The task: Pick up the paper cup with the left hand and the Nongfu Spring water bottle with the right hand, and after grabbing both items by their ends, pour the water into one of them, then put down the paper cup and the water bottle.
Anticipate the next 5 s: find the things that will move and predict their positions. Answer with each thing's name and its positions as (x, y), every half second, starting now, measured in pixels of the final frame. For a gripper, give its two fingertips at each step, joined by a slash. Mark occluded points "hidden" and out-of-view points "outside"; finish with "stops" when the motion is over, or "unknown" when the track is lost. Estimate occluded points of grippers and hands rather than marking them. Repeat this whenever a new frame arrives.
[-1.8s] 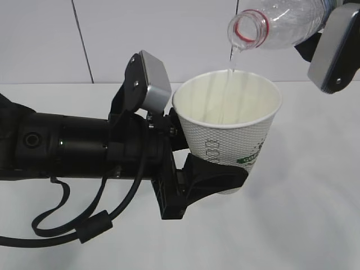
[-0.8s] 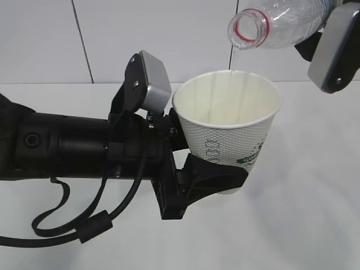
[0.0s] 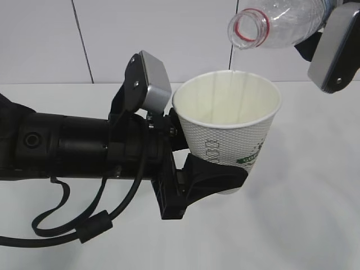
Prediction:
robot's left gripper: (224, 144)/(240, 175) (224, 144)/(240, 175) (224, 144)/(240, 175) (224, 144)/(240, 175) (223, 144)/(240, 175) (223, 144)/(240, 175) (223, 144)/(240, 175) (223, 144)/(240, 175) (224, 145)/(240, 176) (224, 145)/(240, 177) (227, 152)/(241, 186)

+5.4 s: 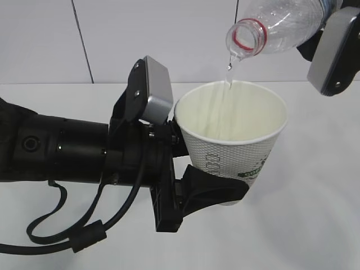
white paper cup: (229, 139) (229, 139) (229, 139) (229, 139) (230, 138) (230, 135) stops
robot's left gripper: (227, 152)/(241, 187) (227, 152)/(241, 187) (227, 152)/(241, 187) (227, 152)/(241, 187) (227, 152)/(241, 187) (231, 151)/(245, 185) (230, 145)/(245, 178) (227, 146)/(243, 178) stops

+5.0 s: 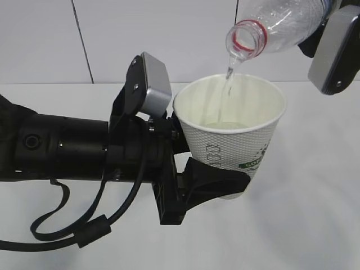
white paper cup: (229, 133) (229, 133) (229, 136) (230, 139) stops
robot's left gripper: (227, 147)/(243, 179) (227, 147)/(243, 179) (227, 149)/(243, 181) (228, 152)/(242, 186) stops

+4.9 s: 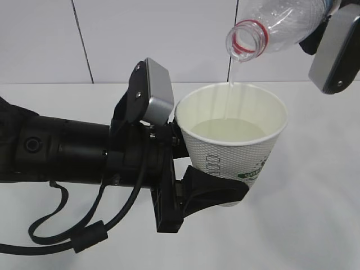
clear water bottle with red label: (310, 10) (310, 10) (310, 10) (310, 10) (310, 8) (309, 1) (307, 0) (305, 0) (304, 0) (306, 0) (314, 0)
robot's right gripper: (278, 9)/outside (278, 9)/outside (278, 9)/outside (278, 9)/outside (277, 9)/outside (276, 10)/outside (275, 9)/outside (274, 9)/outside (272, 10)/outside (274, 5)/outside (282, 2)/outside

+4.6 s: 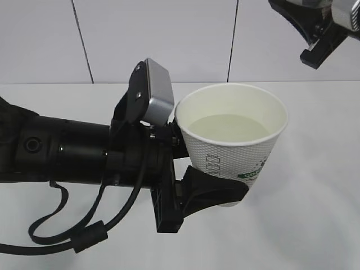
clear water bottle with red label: (308, 0) (316, 0) (327, 8) (341, 30) (350, 46) (354, 49) (358, 48) (357, 53) (349, 67) (339, 76) (329, 81)
robot's right gripper: outside (287, 5)/outside (300, 32)/(330, 11) (310, 54)/(341, 39) (319, 66)/(350, 55) (322, 70)/(352, 62) (327, 69)/(358, 63) (330, 71)/outside (317, 86)/(346, 83) (310, 93)/(337, 90) (300, 94)/(326, 91)

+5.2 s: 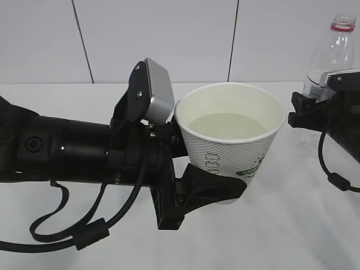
white paper cup: (229, 139) (229, 139) (229, 139) (229, 137) (229, 135) (229, 135) (230, 134) (229, 133) (227, 131) (223, 127) (215, 120)
clear water bottle with red label: (326, 83) (315, 88) (305, 93) (304, 95) stops
robot's left gripper: (225, 152)/(239, 185) (225, 152)/(239, 185) (225, 152)/(239, 185) (225, 152)/(239, 185) (225, 149)/(240, 180) (226, 148)/(241, 180) (228, 148)/(243, 180) (228, 148)/(244, 180) (225, 148)/(240, 179) (224, 144)/(240, 173) (215, 140)/(234, 165)
robot's right gripper: (297, 98)/(322, 95) (287, 105)/(312, 102) (281, 106)/(304, 103) (277, 109)/(299, 107) (277, 106)/(305, 103) (281, 108)/(310, 106) (292, 100)/(324, 98) (309, 100)/(343, 97) (321, 108)/(356, 106) (323, 129)/(358, 125) (320, 129)/(355, 127)

